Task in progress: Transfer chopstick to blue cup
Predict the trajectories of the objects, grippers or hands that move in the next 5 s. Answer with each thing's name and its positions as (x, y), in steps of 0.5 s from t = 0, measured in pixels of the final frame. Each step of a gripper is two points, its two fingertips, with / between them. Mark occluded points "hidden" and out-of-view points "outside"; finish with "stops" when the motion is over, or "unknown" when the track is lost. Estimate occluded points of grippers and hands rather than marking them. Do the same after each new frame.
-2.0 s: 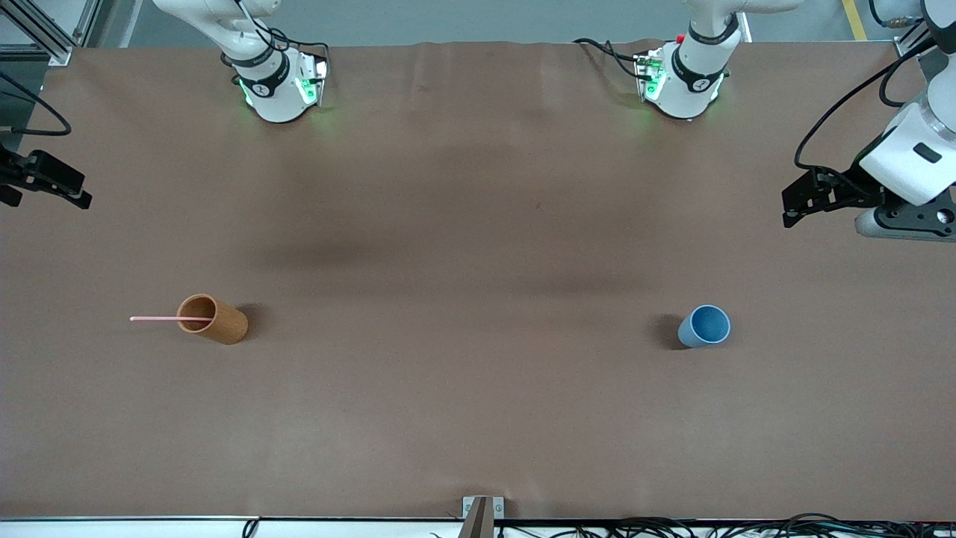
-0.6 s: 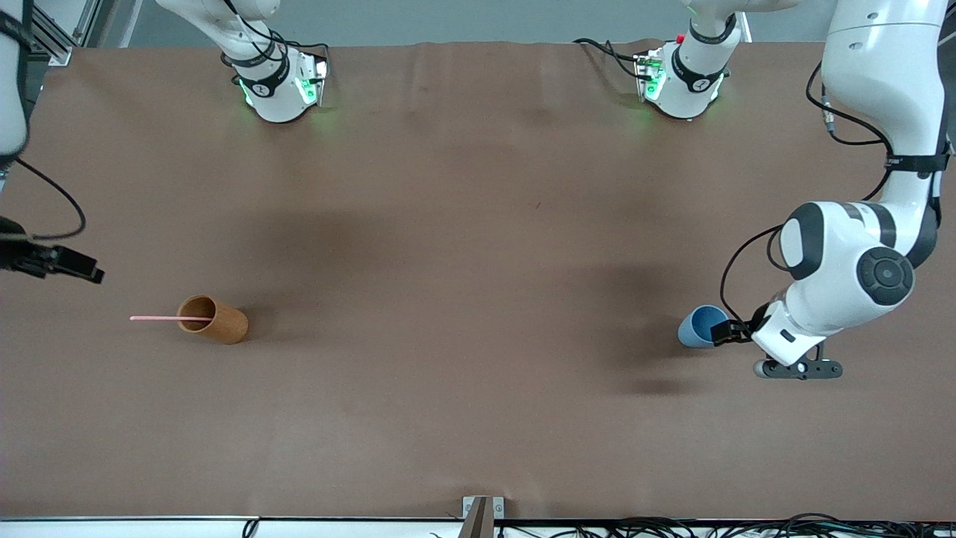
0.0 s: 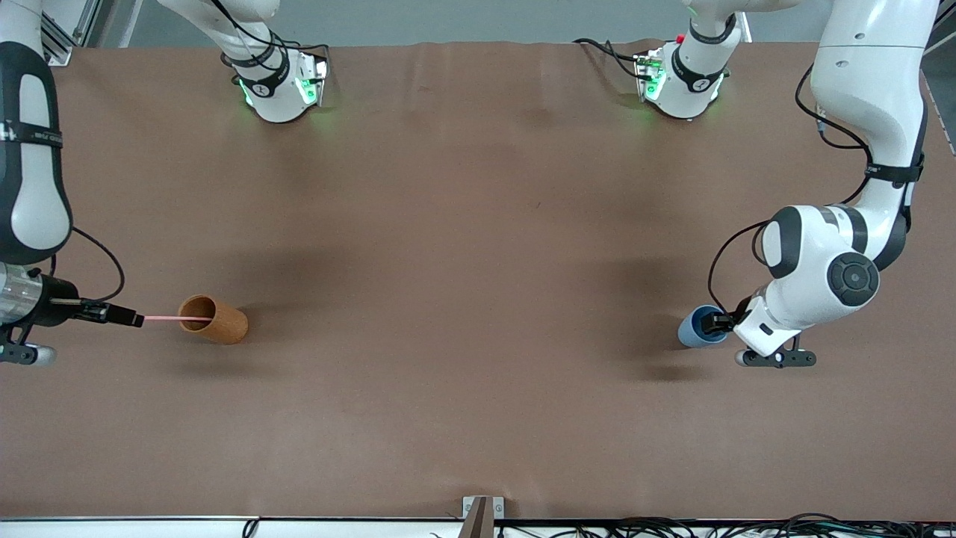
blue cup: (704, 326) (699, 328) (663, 335) (561, 311) (495, 299) (485, 300) stops
robot's left gripper: (705, 330)/(740, 330) (713, 333)/(718, 333) (682, 338)/(684, 338) (560, 304)/(562, 303) (504, 295)/(506, 294) (495, 297)/(497, 297) (512, 317)/(541, 308) (617, 320)/(667, 305) (726, 301)/(781, 296) (768, 255)/(830, 256) (768, 238)/(830, 240)
robot's right gripper: (105, 316)/(140, 322) (123, 318)/(146, 320) (137, 321)/(152, 322) (138, 319)/(147, 319) (145, 310)/(154, 310) (143, 308)/(151, 309) (145, 312)/(152, 313) (143, 316)/(150, 317) stops

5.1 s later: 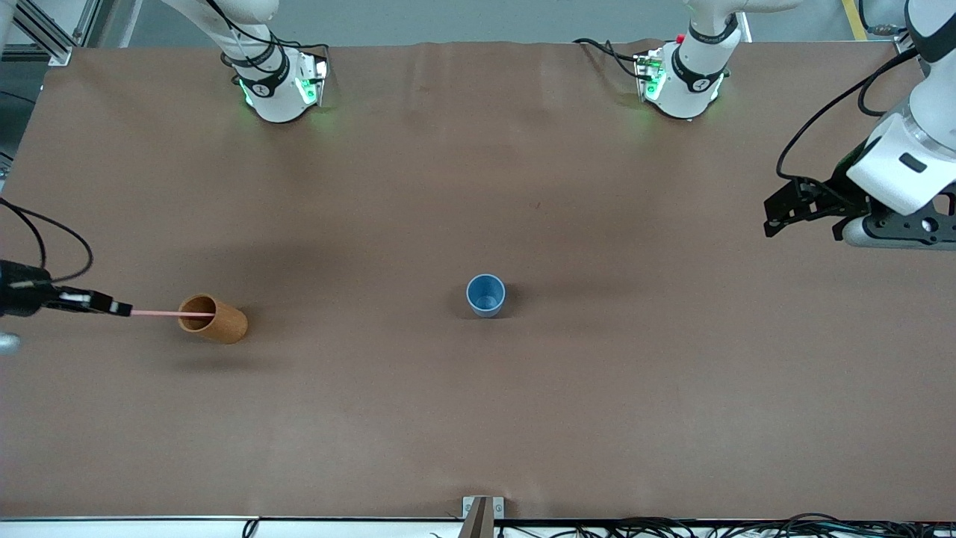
pink chopstick: (164, 314) (265, 288) (366, 263) (434, 269) (478, 276) (483, 271) (480, 274) stops
robot's left gripper: (769, 232)/(832, 235) (793, 224)/(856, 230) (790, 212)/(854, 219) (798, 213)/(862, 219) (804, 211)/(870, 218) (810, 211)/(876, 219) (820, 218)/(885, 225) (816, 219)/(881, 225) (797, 217)/(862, 224) stops
robot's right gripper: (127, 311)/(130, 311) (133, 269)/(138, 269) (326, 245)/(331, 246) (455, 239)/(460, 239) (472, 252)/(477, 252) (475, 247)/(480, 248) (471, 253)/(476, 253) (460, 257)/(482, 258) (367, 265)/(419, 279) (186, 255)/(243, 272) (79, 254)/(137, 270)

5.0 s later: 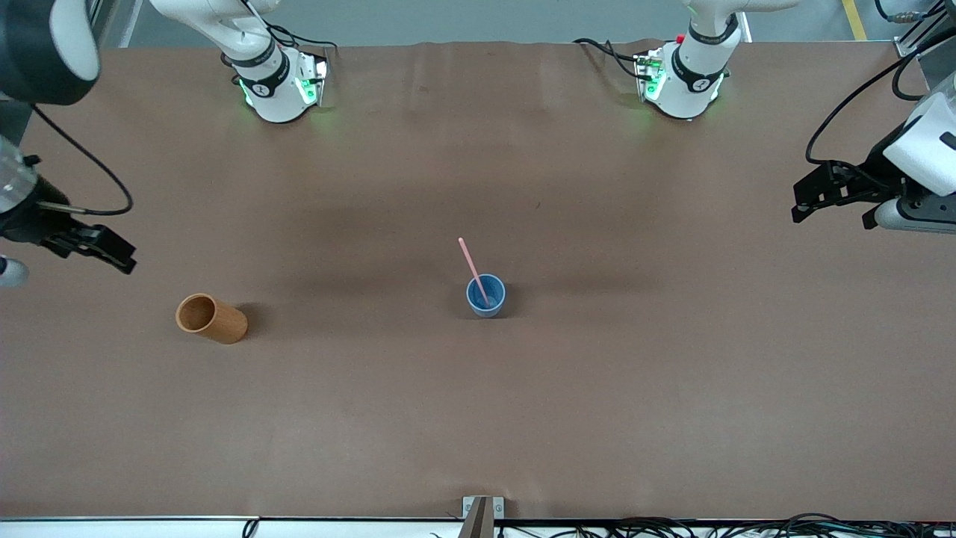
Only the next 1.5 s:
robot's right gripper: (73, 254)/(131, 269) (61, 219)/(119, 229) (28, 194)/(94, 203) (47, 214)/(110, 220)

